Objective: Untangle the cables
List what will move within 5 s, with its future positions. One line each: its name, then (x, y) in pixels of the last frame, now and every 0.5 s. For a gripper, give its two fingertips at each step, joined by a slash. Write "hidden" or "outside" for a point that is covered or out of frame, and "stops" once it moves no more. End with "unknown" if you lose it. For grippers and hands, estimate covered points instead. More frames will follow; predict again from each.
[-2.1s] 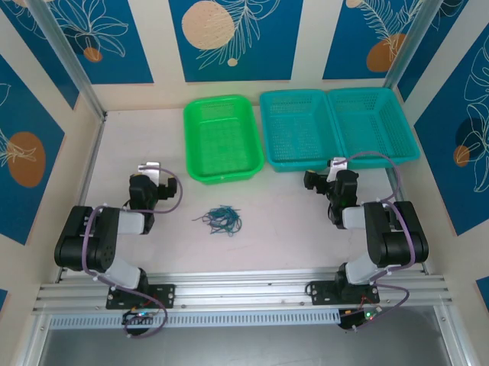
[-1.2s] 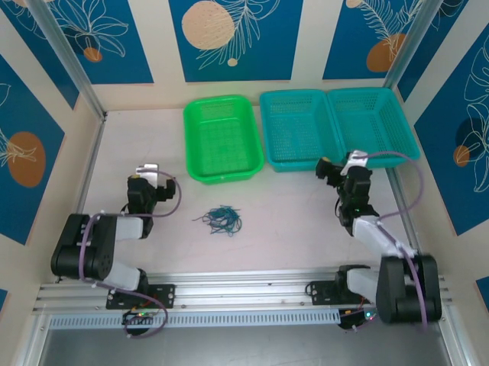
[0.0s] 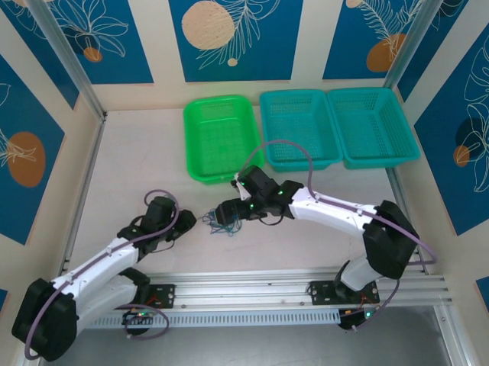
tangled teal and blue cables: (223, 220) (223, 220) (223, 220) (229, 218) (254, 210) (262, 210) (270, 211) (273, 207) (270, 200) (267, 199) (287, 204)
thin dark cable: (218, 220) (218, 220) (218, 219) (220, 216) (227, 209) (224, 211) (220, 213) (226, 211) (236, 205) (232, 205) (207, 203)
thin dark cable: (224, 220) (224, 220) (224, 220) (229, 217) (253, 209) (261, 209) (268, 210) (272, 206) (268, 200) (266, 199) (286, 203)
thin dark cable: (225, 219) (225, 219) (225, 219) (230, 217) (254, 209) (262, 209) (270, 210) (274, 205) (270, 199) (268, 198) (288, 203)
robot's left gripper: (186, 224)/(193, 219) (189, 224)/(195, 218) (194, 219)/(196, 217) (195, 208)/(195, 208) (176, 201)/(176, 201) (172, 203)/(172, 203) (129, 206)/(129, 206) (153, 214)/(164, 208) (196, 200)/(206, 205) (227, 206)/(233, 210) (195, 196)/(196, 196)
robot's right gripper: (220, 217)/(244, 212) (211, 212)/(234, 209) (208, 218)/(232, 214) (231, 217)/(240, 215) (252, 211)/(267, 210) (248, 205)/(265, 203) (279, 204)/(286, 205) (282, 202)/(282, 202) (276, 194)/(277, 194) (267, 197)/(268, 197) (308, 201)/(309, 201)

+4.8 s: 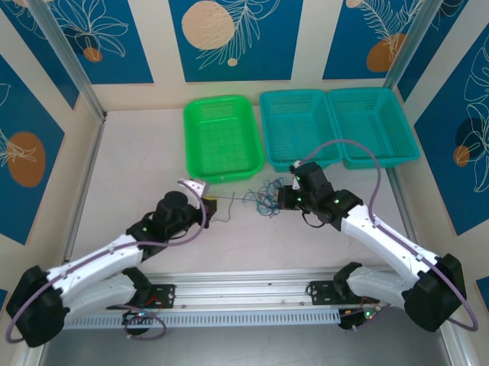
tangled teal and blue cables: (270, 198) (313, 212) (326, 218) (322, 217) (322, 217) (322, 217) (322, 217) (317, 215) (303, 208) (285, 209) (283, 211)
thin dark cable: (228, 204) (176, 203) (181, 198) (218, 159) (223, 127) (216, 141) (223, 151) stops
thin dark cable: (268, 198) (312, 211) (325, 216) (321, 216) (321, 216) (321, 216) (321, 216) (316, 214) (301, 206) (283, 207) (280, 210)
thin dark cable: (270, 197) (314, 211) (327, 216) (323, 216) (323, 216) (323, 216) (323, 216) (318, 213) (305, 205) (287, 207) (285, 210)
robot's left gripper: (216, 199)/(216, 199) (168, 192)/(168, 192) (184, 191)/(184, 191) (195, 125)/(195, 125) (207, 87)/(208, 87) (199, 111)/(217, 109) (239, 145)/(254, 151) (246, 183)/(262, 190) (239, 185)/(256, 192) (254, 196)/(268, 202) (264, 206)/(274, 208)
robot's right gripper: (281, 194)/(281, 194) (338, 219)/(340, 222) (326, 212)/(334, 222) (316, 183)/(328, 194) (313, 185)/(326, 195) (313, 190)/(326, 200) (326, 202)/(339, 217) (327, 217)/(333, 226) (320, 206)/(320, 206) (299, 197)/(300, 197) (295, 199)/(295, 199)

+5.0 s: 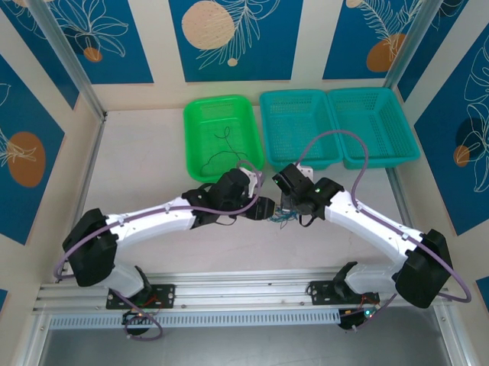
tangled teal and blue cables: (283, 211) (288, 209) (307, 206) (294, 215) (276, 211) (271, 210) (270, 210) (270, 210) (268, 209) (258, 213) (239, 217)
thin dark cable: (280, 210) (285, 208) (303, 206) (290, 213) (272, 209) (267, 208) (265, 208) (266, 209) (262, 207) (250, 208) (234, 210)
thin dark cable: (285, 210) (290, 208) (308, 205) (296, 214) (279, 208) (275, 207) (274, 207) (274, 207) (272, 206) (260, 211) (241, 216)
robot's left gripper: (264, 206)/(274, 208) (266, 206)/(266, 206) (220, 192)/(220, 192) (228, 208)/(238, 210) (238, 202)/(256, 205) (251, 203)/(251, 203) (238, 198)/(247, 198) (242, 205)/(249, 205) (245, 202)/(245, 202) (236, 199)/(236, 199) (224, 194)/(224, 194)
robot's right gripper: (295, 198)/(295, 199) (301, 197)/(302, 198) (334, 208)/(337, 211) (309, 212)/(310, 213) (287, 204)/(288, 204) (283, 204)/(283, 204) (286, 203)/(287, 203) (285, 203)/(286, 204) (285, 203)/(286, 204) (278, 200)/(284, 203) (259, 212)/(273, 212)

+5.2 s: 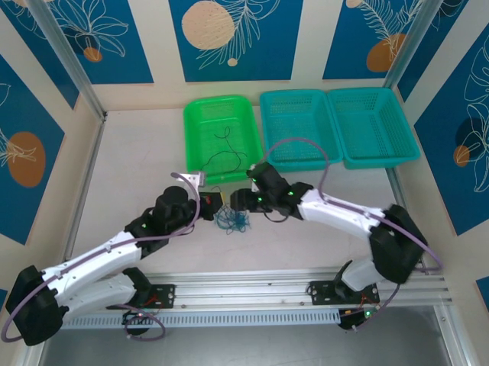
tangled teal and blue cables: (231, 218) (227, 222) (250, 208) (258, 203) (249, 202) (250, 198) (259, 195) (268, 193) (278, 192) (288, 193) (301, 196)
thin dark cable: (228, 211) (224, 214) (225, 208) (224, 210) (219, 212) (217, 210) (220, 210) (223, 210) (226, 206) (229, 202) (227, 197)
thin dark cable: (233, 217) (228, 221) (254, 208) (263, 203) (252, 201) (251, 198) (260, 196) (269, 193) (279, 193) (289, 193) (302, 196)
robot's left gripper: (222, 194)/(222, 194) (219, 197)/(219, 197) (174, 198)/(174, 198) (178, 212)/(178, 212) (183, 219)/(183, 219) (181, 223)/(181, 223) (163, 224)/(163, 224) (165, 221)/(182, 218) (214, 206)/(227, 218) (236, 208)/(236, 208) (192, 193)/(192, 193)
robot's right gripper: (234, 202)/(248, 202) (224, 212)/(230, 213) (282, 200)/(282, 200) (295, 209)/(302, 215) (248, 193)/(268, 194) (240, 200)/(260, 203) (270, 204)/(270, 204) (271, 196)/(271, 196) (259, 195)/(259, 195) (257, 199)/(257, 199) (314, 204)/(315, 204)

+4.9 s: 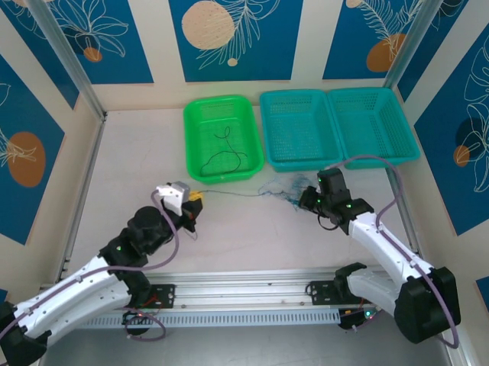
tangled teal and blue cables: (296, 193) (322, 206) (337, 210) (313, 204) (315, 204) (303, 202) (287, 200) (270, 201) (264, 203) (286, 198) (264, 222)
thin dark cable: (231, 198) (211, 194) (171, 199) (202, 136) (222, 117) (226, 125) (227, 140) (227, 151) stops
thin dark cable: (297, 194) (322, 205) (338, 210) (315, 204) (316, 204) (304, 203) (288, 201) (272, 202) (265, 204) (288, 200) (266, 223)
robot's left gripper: (202, 193)/(202, 193) (181, 195)/(181, 195) (168, 192)/(168, 192) (182, 107)/(182, 107) (218, 70)/(218, 70) (209, 126)/(230, 127) (212, 121)/(232, 125) (232, 190)/(248, 199) (241, 205)/(251, 210) (231, 205)/(231, 205) (215, 218)/(221, 218)
robot's right gripper: (304, 197)/(304, 197) (322, 210)/(323, 211) (334, 216)/(335, 217) (313, 208)/(313, 209) (312, 208)/(313, 208) (313, 211)/(314, 211) (301, 208)/(302, 208) (272, 207)/(272, 207) (259, 210)/(260, 210) (277, 197)/(277, 197) (271, 226)/(272, 226)

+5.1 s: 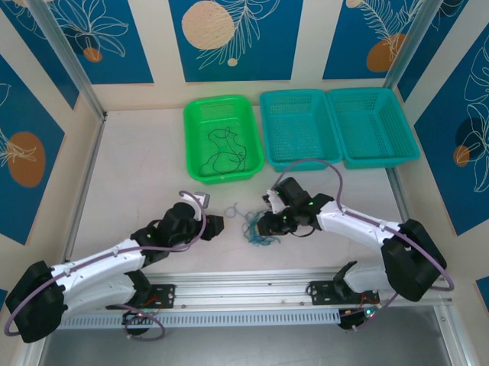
tangled teal and blue cables: (258, 228) (252, 238) (251, 238) (250, 238) (248, 238) (248, 237) (224, 235) (195, 233) stops
thin dark cable: (260, 229) (255, 233) (254, 233) (253, 233) (252, 233) (253, 231) (266, 218) (273, 204) (254, 197) (242, 200) (236, 198)
robot's left gripper: (213, 217)/(223, 218) (222, 220)/(235, 224) (229, 225)/(246, 229) (226, 228)/(242, 231) (232, 230)/(239, 230) (235, 230)/(235, 230) (205, 227)/(206, 227) (176, 229)/(179, 228) (186, 207)/(204, 209) (234, 200)/(250, 220) (243, 186)/(243, 186)
robot's right gripper: (259, 230)/(264, 230) (274, 206)/(283, 206) (269, 226)/(278, 226) (264, 222)/(272, 221) (259, 210)/(269, 213) (266, 213)/(266, 213) (331, 192)/(331, 192) (354, 176)/(355, 176) (303, 163)/(304, 163) (276, 162)/(276, 162) (296, 195)/(302, 198)

